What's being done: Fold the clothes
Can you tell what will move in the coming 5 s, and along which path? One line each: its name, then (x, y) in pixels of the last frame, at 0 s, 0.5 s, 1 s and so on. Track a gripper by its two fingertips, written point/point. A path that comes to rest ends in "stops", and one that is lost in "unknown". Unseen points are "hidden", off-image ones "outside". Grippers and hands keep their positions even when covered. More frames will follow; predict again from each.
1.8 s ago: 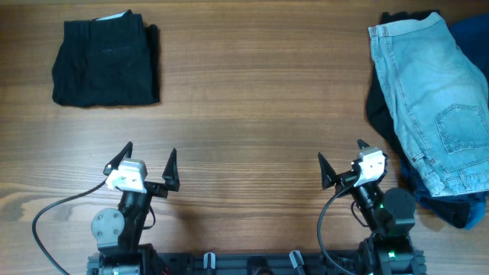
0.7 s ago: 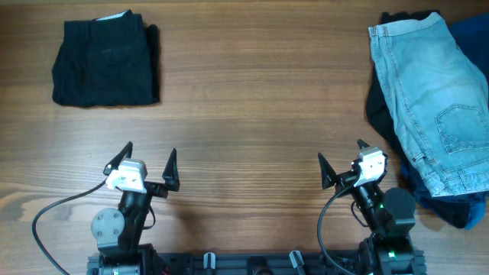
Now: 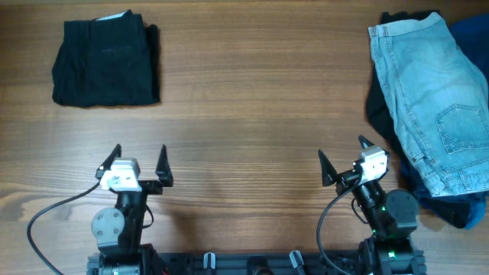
robot's left gripper: (119, 146)/(160, 147) (101, 148)/(144, 142) (113, 128)/(158, 130) (121, 104)/(160, 95) (139, 104)/(173, 92) (153, 106)/(185, 95) (172, 100)/(205, 94) (173, 96)/(206, 90) (173, 94)/(206, 89) stops
robot's right gripper: (321, 150)/(358, 136) (333, 141)/(372, 122) (348, 115)/(390, 107) (350, 75)/(392, 78) (337, 86)/(372, 97) (434, 128)/(453, 165) (456, 157)/(466, 194) (450, 174)/(454, 187) (448, 139)/(448, 139) (419, 137)/(432, 156) (421, 137)/(437, 155)

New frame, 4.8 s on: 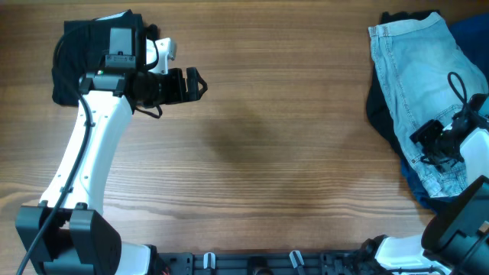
light blue denim shorts: (436, 102) (436, 102) (436, 102) (436, 102) (436, 102) (436, 102) (433, 99) (392, 62) (316, 83) (296, 109) (270, 135)
robot's left gripper: (172, 92)/(206, 87) (172, 91)/(206, 86) (171, 90)/(204, 85) (166, 89)/(201, 85) (166, 89)/(201, 84) (163, 89)/(198, 84) (164, 89)/(199, 84) (163, 84)/(198, 80) (154, 76)/(192, 74) (147, 72)/(188, 71) (149, 76)/(191, 76)
robot's right gripper: (414, 139)/(431, 157) (427, 139)/(442, 162) (484, 156)/(486, 186) (484, 155)/outside outside outside outside (408, 42)/(409, 42) (317, 58)/(317, 58) (273, 99)/(284, 95) (276, 116)/(312, 109)

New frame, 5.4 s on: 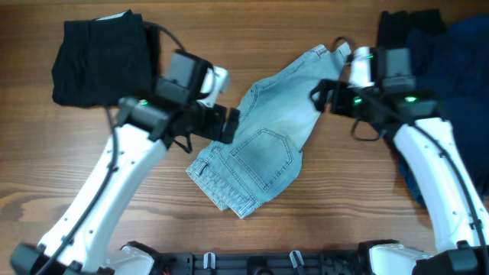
light blue denim shorts: (270, 135) (270, 135) (270, 135) (270, 135) (270, 135) (270, 132) (273, 111) (253, 92) (252, 65) (246, 53) (243, 55)
robot's left gripper: (199, 112)/(237, 125) (230, 164)/(255, 182) (232, 206)/(255, 222) (235, 203)/(255, 222) (237, 204)/(244, 210) (244, 199)/(245, 199) (235, 99)/(236, 99) (202, 78)/(203, 78) (225, 24)/(226, 24) outside outside
robot's right gripper: (312, 94)/(346, 102) (345, 84)/(375, 98) (346, 83)/(375, 96) (345, 85)/(375, 98) (345, 85)/(375, 98) (345, 84)/(375, 97) (336, 86)/(359, 97) (257, 125)/(282, 120) (250, 110)/(276, 111) (229, 84)/(253, 89) (219, 94)/(242, 97)

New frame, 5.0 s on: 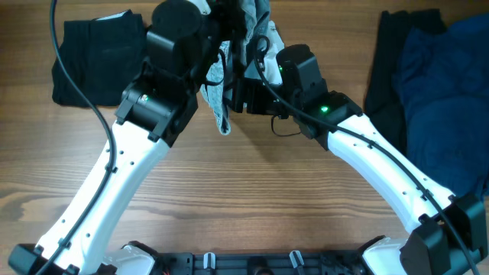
light blue denim shorts: (243, 55) (246, 52) (251, 52) (247, 53) (257, 41) (247, 73) (246, 76) (259, 80) (268, 134) (266, 102) (265, 93)
robot's left gripper: outside outside outside outside outside (142, 48)/(143, 49) (176, 5)/(177, 5) (167, 31)/(168, 31) (158, 101)/(159, 102) (181, 30)/(181, 30) (161, 24)/(202, 15)
robot's right gripper: (219, 94)/(242, 97) (207, 113)/(231, 111) (215, 115)/(239, 114) (229, 103)/(230, 103) (299, 56)/(300, 56) (329, 52)/(330, 51) (319, 21)/(320, 21) (333, 44)/(334, 43) (349, 99)/(351, 98) (315, 41)/(316, 41) (303, 25)/(341, 24)

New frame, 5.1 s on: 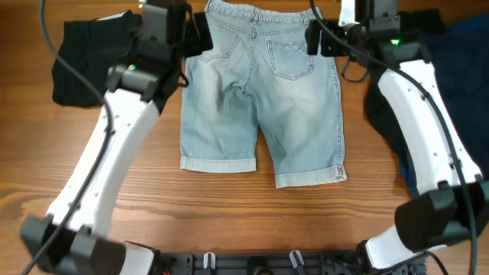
light blue denim shorts: (264, 92) (264, 92) (263, 93) (262, 93) (257, 98) (251, 105) (251, 105) (251, 105) (261, 107) (305, 115) (304, 116)
robot's left gripper: (157, 32)/(200, 23) (173, 114)/(208, 108) (198, 145)/(198, 145) (199, 151)/(199, 151) (175, 153)/(175, 153) (141, 169)/(167, 147) (156, 145)/(191, 133) (180, 153)/(216, 146) (182, 148)/(217, 141) (183, 145)/(218, 138) (154, 133)/(184, 122)
robot's right gripper: (307, 36)/(346, 35) (310, 65)/(348, 67) (315, 63)/(343, 65) (314, 64)/(344, 66) (313, 62)/(345, 65) (317, 55)/(352, 58) (300, 45)/(326, 43) (296, 43)/(319, 44) (317, 53)/(317, 53) (385, 76)/(396, 82) (369, 60)/(402, 76)

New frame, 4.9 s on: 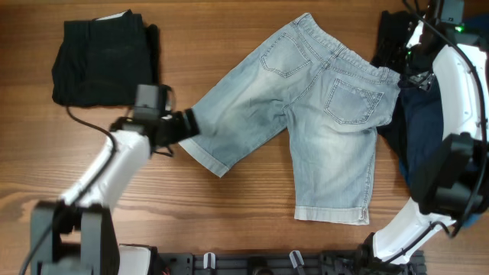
light blue denim shorts: (304, 116) (304, 116) (300, 112) (293, 102) (293, 102) (293, 102) (292, 103) (290, 104) (286, 106) (281, 109) (280, 109)
robot's left gripper: (164, 135)/(197, 123) (175, 123)/(177, 122) (170, 79)/(170, 79) (163, 31)/(164, 31) (175, 79)/(209, 72) (165, 87)/(198, 83) (175, 92)/(198, 88) (185, 102)/(186, 102) (163, 134)/(185, 126) (155, 95)/(190, 80) (155, 85)/(191, 71)
robot's right gripper: (371, 62)/(404, 79) (358, 59)/(391, 73) (357, 59)/(391, 73) (356, 47)/(389, 60) (362, 40)/(395, 53) (377, 36)/(410, 50) (376, 38)/(409, 52) (375, 40)/(409, 54) (375, 40)/(409, 54) (350, 28)/(385, 20) (304, 48)/(330, 35)

